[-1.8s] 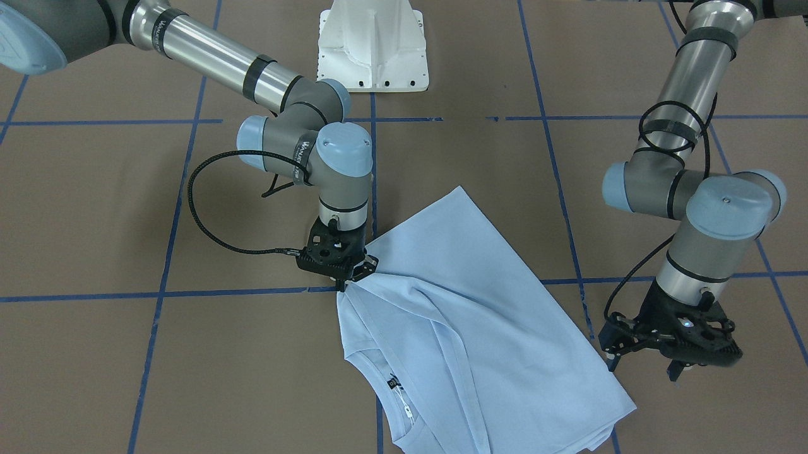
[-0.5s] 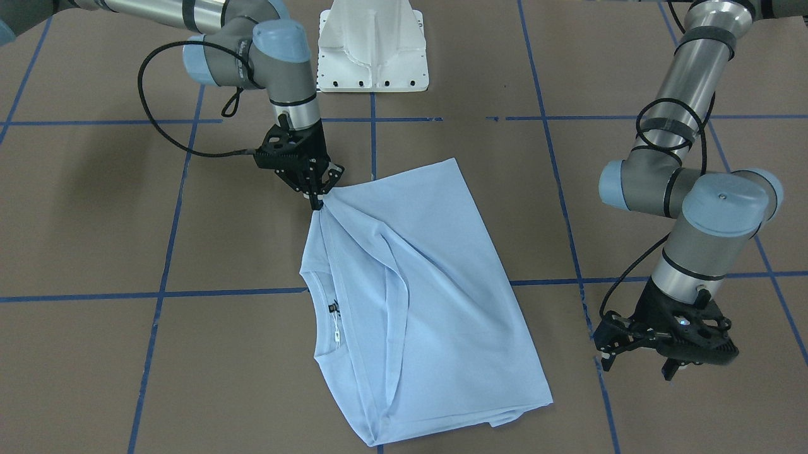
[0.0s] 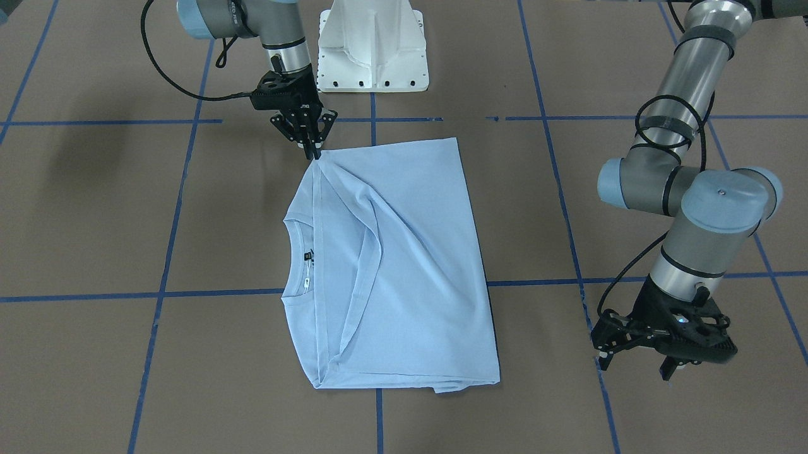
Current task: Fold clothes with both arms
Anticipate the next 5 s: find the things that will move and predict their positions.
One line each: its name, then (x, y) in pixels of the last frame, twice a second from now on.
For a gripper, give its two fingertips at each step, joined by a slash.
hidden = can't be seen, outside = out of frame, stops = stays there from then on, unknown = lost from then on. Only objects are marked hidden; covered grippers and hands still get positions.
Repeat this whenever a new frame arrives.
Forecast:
robot's right gripper: (317, 159)/(313, 159) (339, 157)/(301, 161) (372, 172)/(330, 183) (385, 219)/(356, 226) (384, 232)/(359, 237) (381, 234)/(362, 237) (378, 233)/(365, 235) (372, 234)/(371, 234) (357, 233)/(357, 233) (317, 225)/(317, 225) (313, 226)/(312, 226)

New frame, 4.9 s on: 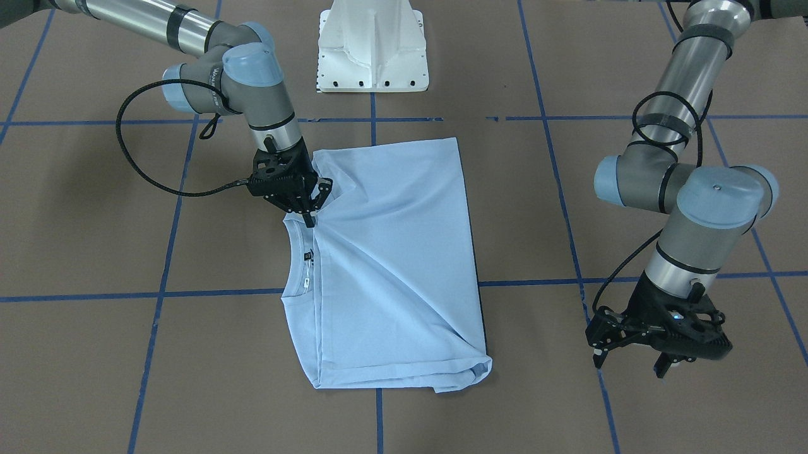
robot's left gripper: (654, 374)/(598, 364) (653, 374)/(597, 364) (653, 374)/(597, 364) (650, 372)/(594, 363) (647, 371)/(592, 362) (646, 371)/(591, 361) (645, 370)/(590, 361) (642, 369)/(587, 360) (640, 368)/(585, 359) (622, 359)/(568, 351) (552, 272)/(508, 263)
robot's right gripper: (313, 226)/(312, 226) (334, 214)/(306, 219) (354, 178)/(317, 186) (346, 175)/(324, 179) (341, 173)/(319, 178) (337, 173)/(323, 176) (328, 174)/(328, 174) (312, 158)/(312, 158) (312, 155)/(310, 156) (334, 155)/(300, 157) (328, 149)/(287, 156)

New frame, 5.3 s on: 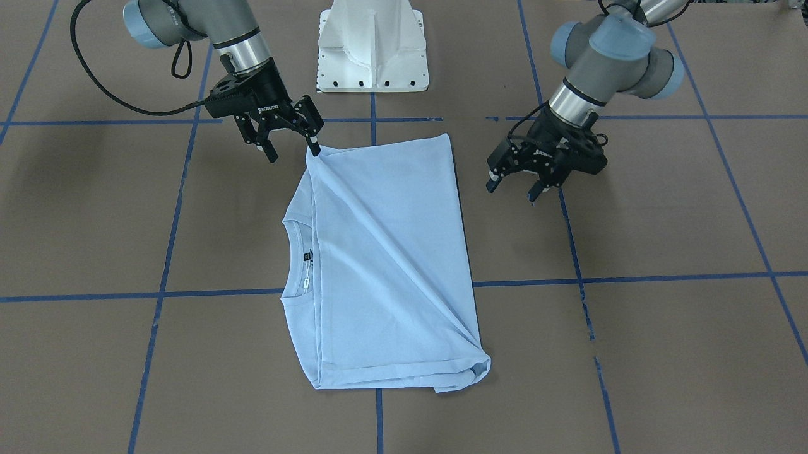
robot's left gripper: (527, 201)/(489, 192) (492, 151)/(457, 148) (456, 143)/(428, 145) (449, 147)/(430, 148) (448, 147)/(431, 148) (438, 148)/(437, 148) stops
robot's right gripper: (317, 156)/(277, 161) (313, 161)/(274, 165) (312, 163)/(273, 167) (311, 164)/(273, 167) (311, 165)/(272, 169) (310, 171)/(273, 172) (320, 169)/(286, 162) (324, 170)/(291, 161) (324, 171)/(295, 164) (328, 174)/(304, 168) (324, 175)/(309, 171)

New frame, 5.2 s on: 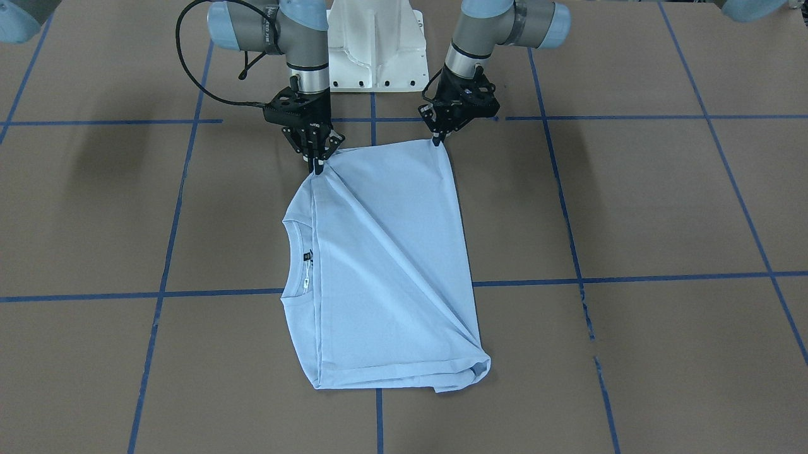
light blue T-shirt: (385, 269) (384, 262) (380, 239) (374, 206) (372, 200) (373, 226) (374, 241) stops
robot's left gripper: (436, 146)/(435, 146) (434, 140)/(433, 140) (434, 95)/(433, 95) (445, 63)/(444, 63) (455, 119)/(454, 119) (458, 185)/(457, 185) (459, 243)/(458, 243) (459, 270)/(459, 270) (470, 272)/(455, 272) (510, 272)/(462, 267) (513, 272)/(465, 267)
robot's right gripper: (320, 174)/(314, 172) (321, 167)/(320, 166) (314, 115)/(313, 115) (303, 89)/(302, 89) (302, 128)/(301, 128) (308, 189)/(307, 188) (319, 240)/(318, 240) (312, 265)/(310, 264) (316, 274)/(298, 266) (353, 254)/(306, 244) (372, 227)/(327, 225)

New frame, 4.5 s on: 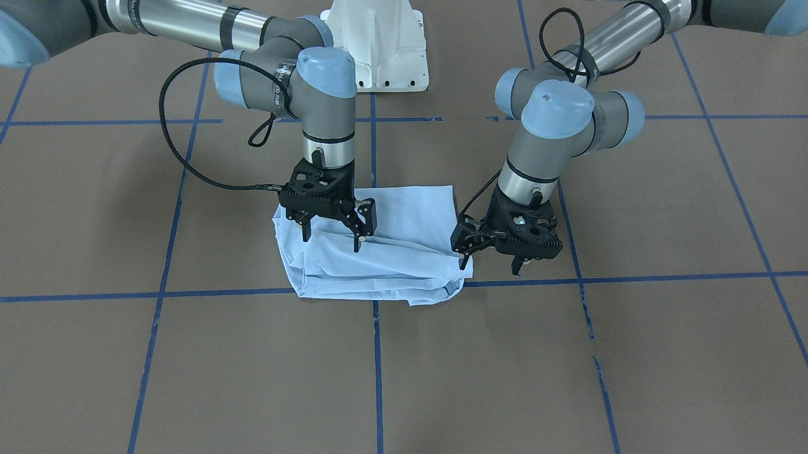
robot's right gripper: (355, 251)/(309, 242) (371, 227)/(327, 225) (356, 249)/(311, 247) (327, 309)/(278, 303) (312, 361)/(256, 357) (355, 315)/(302, 314) (359, 260)/(316, 260) (352, 244)/(317, 244) (348, 244)/(319, 243) (335, 249)/(321, 248) (319, 263)/(318, 263)

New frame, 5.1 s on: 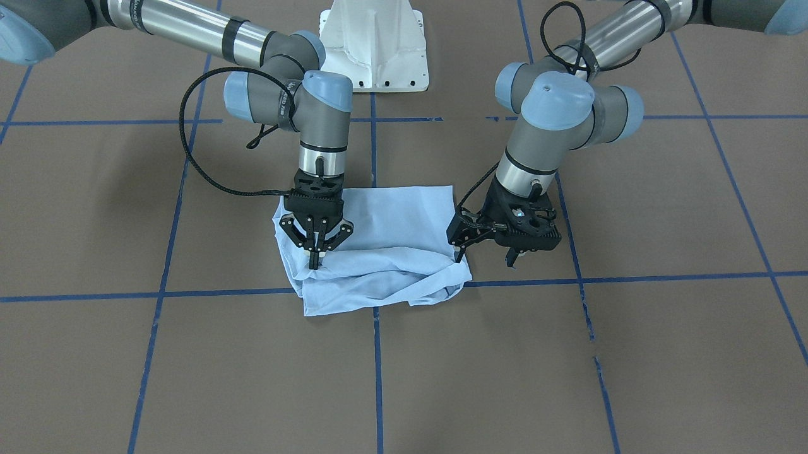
light blue T-shirt: (372, 247) (366, 257) (360, 266) (360, 266) (360, 266) (361, 267) (361, 268) stops
robot's left gripper: (505, 264)/(458, 260) (506, 265)/(458, 260) (499, 263)/(453, 260) (460, 252)/(416, 252) (450, 261)/(407, 265) (458, 275)/(414, 280) (493, 318)/(447, 326) (508, 340)/(459, 344) (480, 310)/(432, 310) (464, 295)/(418, 293) (478, 306)/(433, 307)
robot's right gripper: (315, 268)/(315, 268) (302, 310)/(301, 310) (318, 329)/(297, 326) (317, 342)/(259, 338) (313, 342)/(255, 339) stops

